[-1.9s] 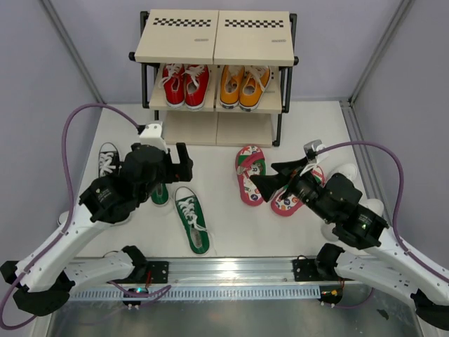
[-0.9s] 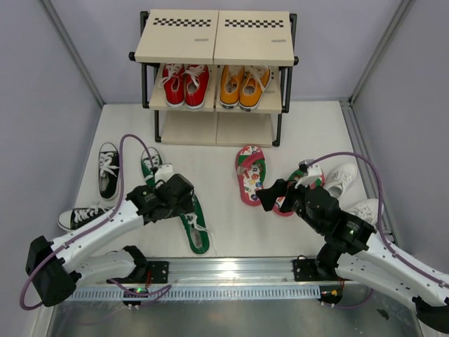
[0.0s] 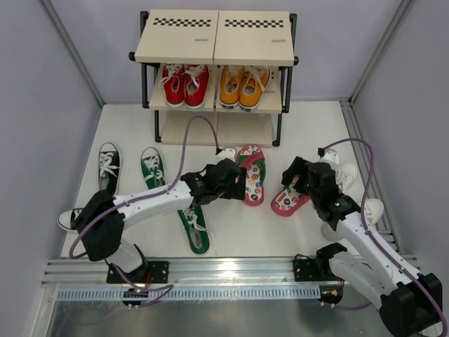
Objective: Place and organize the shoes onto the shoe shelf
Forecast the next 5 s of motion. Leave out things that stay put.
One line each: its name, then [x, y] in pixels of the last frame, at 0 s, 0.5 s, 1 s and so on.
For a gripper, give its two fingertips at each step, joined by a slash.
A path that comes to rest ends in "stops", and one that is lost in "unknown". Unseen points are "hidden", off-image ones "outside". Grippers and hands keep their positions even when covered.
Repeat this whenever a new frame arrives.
pink patterned flip-flop: [250, 176] [250, 176] [250, 176] [250, 176] [250, 175] [231, 176] [212, 170] [190, 157] [185, 145] [182, 130] [182, 123]
robot's left gripper: [222, 187]/[244, 190] [234, 177]/[250, 179] [239, 173]/[250, 174] [238, 171]/[244, 171] [239, 170]/[240, 170] [221, 169]/[222, 169] [199, 163]/[200, 163] [177, 152]/[178, 151] [172, 141]/[173, 140] [169, 125]/[169, 125] [169, 116]/[170, 115]
robot's right gripper: [284, 173]/[306, 181] [285, 172]/[307, 179] [285, 178]/[307, 186] [286, 178]/[308, 185] [285, 178]/[307, 186] [282, 181]/[303, 188] [280, 182]/[301, 188] [277, 182]/[298, 188] [274, 183]/[294, 189] [273, 178]/[294, 184] [272, 173]/[292, 179]

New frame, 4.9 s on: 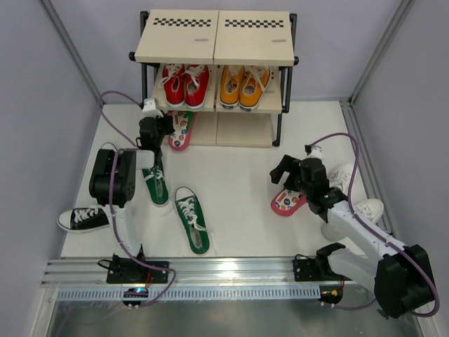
pink patterned flip-flop: [182, 123] [181, 125] [180, 127] [179, 135] [178, 135] [182, 128] [184, 125] stops
beige shoe shelf: [215, 79] [214, 81] [212, 83] [211, 90] [211, 91] [216, 87] [219, 84] stops
robot's left gripper: [170, 117]/[171, 117] [168, 113]/[169, 113] [163, 118]/[172, 116] [153, 139]/[171, 135] [156, 140]/[172, 135] [162, 129]/[176, 123] [165, 123]/[179, 119] [166, 124]/[180, 120] [173, 124]/[176, 123] [163, 132]/[178, 128] [164, 135]/[169, 134]
robot's right gripper: [272, 173]/[292, 179] [271, 169]/[292, 175] [269, 168]/[289, 173] [280, 166]/[302, 173] [283, 177]/[305, 184] [278, 170]/[300, 176] [267, 146]/[289, 151] [262, 143]/[284, 148] [263, 142]/[284, 147] [263, 146]/[284, 151] [263, 147]/[284, 152]

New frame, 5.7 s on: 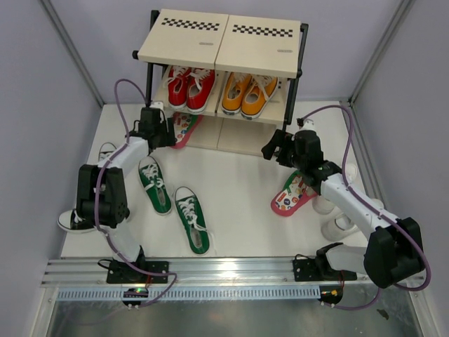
pink patterned flip-flop: [297, 190] [297, 190] [297, 190] [297, 190] [297, 190] [297, 190] [296, 190] [288, 190] [252, 187] [214, 176] [209, 160]
robot's left gripper: [156, 142]/[172, 141] [155, 153]/[172, 153] [168, 161]/[184, 160] [240, 188]/[254, 195] [273, 180]/[285, 185] [289, 175]/[300, 181] [288, 177]/[296, 182] [281, 181]/[281, 181] [246, 176]/[246, 176] [207, 165]/[207, 165] [200, 150]/[200, 150]
robot's right gripper: [263, 150]/[284, 155] [263, 151]/[283, 156] [279, 163]/[301, 170] [298, 184]/[319, 196] [305, 190]/[325, 203] [308, 188]/[329, 201] [310, 187]/[331, 200] [310, 187]/[332, 200] [298, 180]/[321, 190] [285, 170]/[307, 177] [275, 162]/[296, 167]

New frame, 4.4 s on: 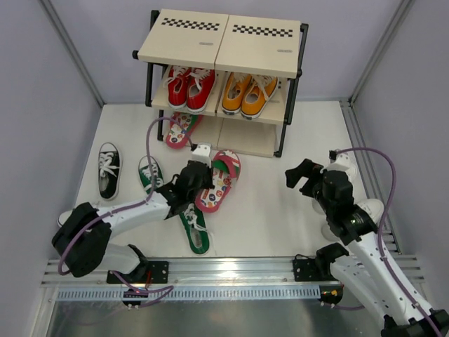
pink patterned flip-flop: [218, 181] [209, 161] [209, 149] [210, 138] [211, 133] [212, 133] stops
robot's left gripper: [212, 170]/[212, 170] [199, 150]/[199, 150] [198, 141]/[198, 141] [201, 129]/[201, 129] [198, 123]/[205, 122] [187, 130]/[203, 126] [187, 149]/[203, 144] [185, 157]/[202, 156] [187, 153]/[204, 155] [192, 147]/[208, 150] [194, 146]/[208, 148]
robot's right gripper: [286, 171]/[308, 178] [275, 162]/[296, 168] [275, 160]/[296, 166] [274, 160]/[295, 166] [273, 161]/[293, 167] [272, 162]/[292, 168] [272, 163]/[292, 170] [273, 166]/[293, 172] [273, 167]/[292, 174] stops

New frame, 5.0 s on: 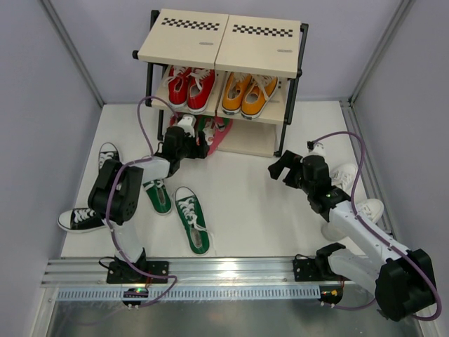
pink patterned flip-flop: [214, 131] [210, 129] [206, 128] stops
robot's left gripper: [194, 146]/[208, 148] [189, 146]/[204, 145] [187, 145]/[202, 144] [187, 145]/[203, 143] [176, 150]/[196, 147] [163, 149]/[175, 144] [168, 146]/[177, 141] [168, 144]/[178, 139] [162, 141]/[177, 134] [193, 175]/[211, 175] [178, 187]/[197, 187]
robot's right gripper: [270, 167]/[290, 174] [270, 167]/[290, 174] [270, 167]/[289, 175] [270, 167]/[289, 174] [268, 168]/[288, 175] [269, 167]/[288, 174] [269, 167]/[288, 174] [269, 168]/[288, 176] [277, 170]/[298, 178] [314, 162]/[337, 177] [313, 171]/[335, 185]

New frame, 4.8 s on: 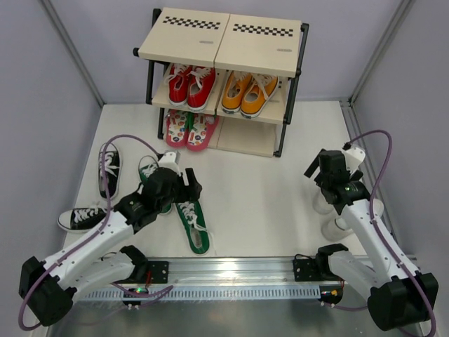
white sneaker: [335, 187] [335, 187] [336, 187] [296, 187] [264, 182] [243, 157] [235, 142] [235, 133] [233, 130] [233, 127] [234, 126]
robot's left gripper: [182, 187]/[201, 187] [177, 192]/[195, 192] [175, 185]/[195, 187] [145, 171]/[171, 173] [142, 179]/[170, 182] [135, 180]/[163, 181] [145, 181]/[173, 184] stops
robot's right gripper: [315, 171]/[337, 185] [309, 179]/[329, 191] [317, 186]/[324, 190] [290, 189]/[291, 189] [254, 192]/[254, 192] [238, 164]/[238, 164] [229, 151]/[229, 151] [229, 143]/[229, 143] [229, 148]/[230, 148] [217, 148]/[236, 145] [221, 151]/[242, 149]

